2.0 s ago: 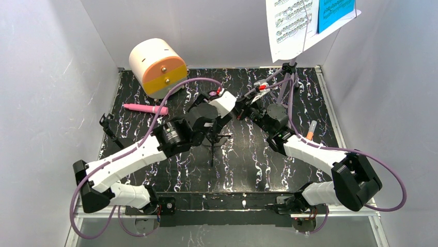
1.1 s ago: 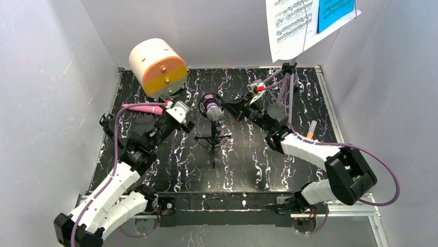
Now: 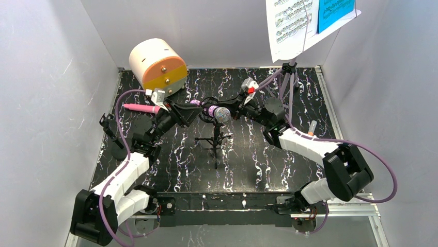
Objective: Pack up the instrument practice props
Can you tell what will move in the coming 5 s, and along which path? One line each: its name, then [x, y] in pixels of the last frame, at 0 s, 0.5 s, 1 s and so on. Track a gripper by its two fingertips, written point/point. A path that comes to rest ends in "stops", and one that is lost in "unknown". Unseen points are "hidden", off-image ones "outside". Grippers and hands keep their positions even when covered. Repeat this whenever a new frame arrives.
purple glitter microphone: [213, 111] [214, 113] [209, 114] [205, 115] [210, 116] [215, 116] [219, 117] [220, 117] [222, 118] [226, 120] [238, 118]
small black tripod microphone stand: [214, 132] [214, 134] [212, 136] [210, 138] [212, 138] [215, 138] [218, 139] [218, 139] [219, 140] [219, 140] [217, 132]
robot's left gripper: [198, 105]/[202, 107] [197, 109]/[201, 111] [198, 109]/[199, 109] [191, 110]/[192, 110] [198, 112]/[199, 112] [201, 112]/[202, 111] [204, 113]/[205, 113] [204, 113]/[205, 113] [203, 114]/[204, 114] [206, 116]/[207, 116] [197, 111]/[199, 111]
robot's right gripper: [218, 103]/[218, 103] [213, 105]/[213, 104] [211, 109]/[217, 101] [220, 129]/[226, 116] [212, 131]/[216, 115] [211, 126]/[216, 112] [211, 122]/[219, 108] [213, 122]/[220, 108] [215, 120]/[220, 111] [222, 123]/[227, 114] [233, 122]/[239, 112]

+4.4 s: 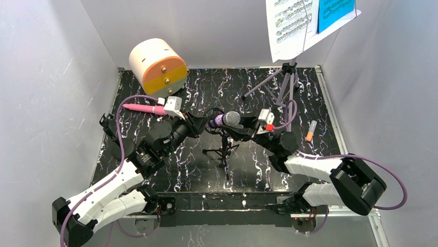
purple glitter microphone: [224, 120] [236, 118] [248, 116] [248, 113] [255, 107] [253, 95] [241, 89] [229, 86] [226, 86] [214, 88] hidden
small black tripod microphone stand: [220, 141] [217, 133] [214, 126] [217, 127] [221, 131] stops
robot's left gripper: [205, 116]/[207, 116] [198, 112]/[199, 112] [193, 108]/[195, 108] [197, 107]/[198, 107] [205, 109]/[211, 110] [198, 101]/[213, 106] [201, 84]/[218, 104] [216, 81]/[227, 101] [219, 86]/[223, 94] [203, 87]/[207, 95] [174, 99]/[177, 106]
robot's right gripper: [222, 123]/[226, 114] [233, 121]/[238, 112] [247, 122]/[254, 112] [256, 119]/[263, 109] [257, 112]/[266, 105] [260, 99]/[269, 92] [237, 90]/[245, 83] [223, 90]/[230, 82] [221, 91]/[227, 83] [225, 99]/[237, 85] [243, 109]/[260, 94]

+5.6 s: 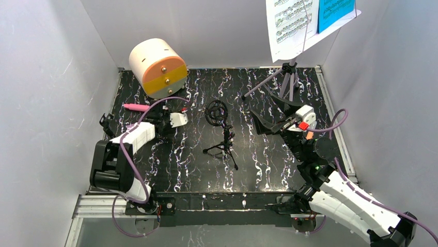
small black tripod microphone stand: [221, 131] [221, 131] [221, 131] [221, 131] [221, 131] [221, 131] [221, 131] [221, 130] [210, 126] [178, 123] [149, 123]
robot's left gripper: [156, 120]/[158, 126] [147, 122]/[150, 128] [142, 114]/[148, 125] [137, 108]/[148, 117] [151, 100]/[166, 100] [190, 134]/[203, 137] [209, 133]/[221, 141] [223, 131]/[231, 138] [222, 132]/[224, 134] [180, 123]/[182, 123] [147, 123]/[150, 122]
robot's right gripper: [252, 109]/[272, 96] [253, 107]/[274, 95] [252, 107]/[273, 95] [249, 109]/[269, 96] [244, 112]/[263, 98] [240, 120]/[258, 108] [244, 125]/[262, 115] [247, 122]/[266, 112] stops

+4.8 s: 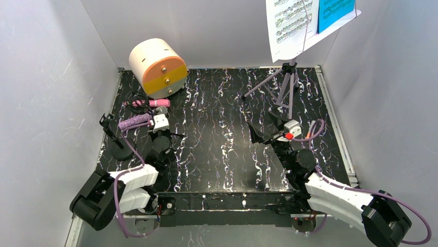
small black tripod microphone stand: [151, 123] [144, 124] [138, 125] stops
lilac tripod music stand: [300, 55] [300, 55] [300, 55] [300, 55] [300, 55] [300, 55] [293, 54] [279, 55] [272, 57] [267, 59] [266, 59]
white sheet music page: [292, 24] [292, 24] [292, 24] [292, 24] [292, 24] [292, 24] [282, 23] [256, 23] [246, 25] [237, 28] [237, 28]
blue sheet music page: [335, 12] [335, 12] [335, 12] [335, 12] [335, 12] [335, 12] [329, 12] [317, 15] [310, 18] [304, 20] [304, 20]
robot's left gripper: [155, 123]/[158, 122] [138, 124]/[141, 122] [137, 127]/[149, 120] [150, 127]/[165, 119] [149, 129]/[167, 122] [157, 119]/[178, 120] [162, 120]/[182, 124] [168, 120]/[186, 124] [174, 120]/[192, 124] [183, 101]/[198, 106] [187, 80]/[200, 86]
robot's right gripper: [249, 121]/[268, 112] [246, 123]/[264, 113] [244, 124]/[261, 115] [256, 111]/[275, 107] [274, 98]/[294, 99] [278, 91]/[295, 92] [280, 91]/[285, 91] [266, 96]/[269, 96] [252, 101]/[255, 100] [253, 105]/[256, 105] [248, 112]/[264, 109]

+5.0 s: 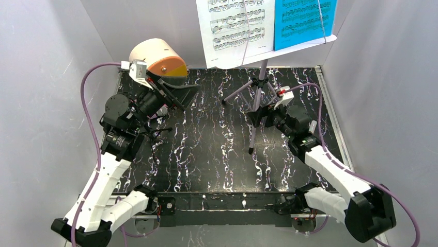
white sheet music page: [237, 28] [237, 28] [237, 28] [237, 28] [237, 28] [237, 28] [237, 28] [237, 29] [228, 29] [212, 30] [172, 37]
robot's left gripper: [188, 78]/[200, 84] [197, 60]/[206, 63] [201, 48]/[208, 51] [209, 51]/[213, 54] [213, 53]/[215, 55] [219, 51]/[221, 52] [222, 49]/[223, 49] [222, 49]/[222, 49] [219, 48]/[219, 48] [202, 52]/[202, 52] [172, 72]/[172, 72]
robot's right gripper: [248, 113]/[265, 108] [254, 94]/[271, 85] [251, 64]/[262, 54] [240, 49]/[247, 42] [239, 39]/[244, 33] [239, 37]/[243, 33] [241, 35]/[243, 32] [245, 30]/[247, 27] [246, 28]/[247, 28] [250, 29]/[250, 28] [251, 29]/[251, 28]

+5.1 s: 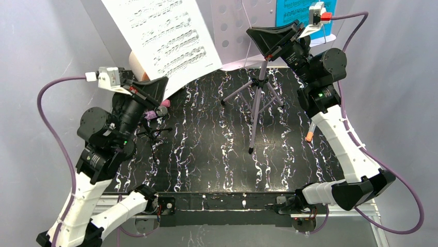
white sheet music page: [166, 38] [147, 73] [178, 84] [210, 90] [214, 96] [202, 116] [198, 126] [192, 131] stops
robot's left gripper: [168, 76]/[168, 76] [168, 91]/[168, 91] [188, 94]/[188, 94] [213, 90]/[213, 90] [215, 95]/[215, 95] [196, 128]/[196, 128] [188, 142]/[188, 142] [178, 146]/[178, 146] [174, 146]/[176, 146] [175, 146]/[179, 145] [169, 142]/[179, 139]
robot's right gripper: [251, 29]/[251, 28] [250, 30]/[252, 29] [253, 43]/[262, 35] [267, 74]/[281, 61] [268, 86]/[284, 74] [263, 89]/[280, 77] [261, 91]/[277, 80] [259, 94]/[275, 83] [258, 96]/[275, 86] [258, 97]/[276, 87] [258, 104]/[276, 96]

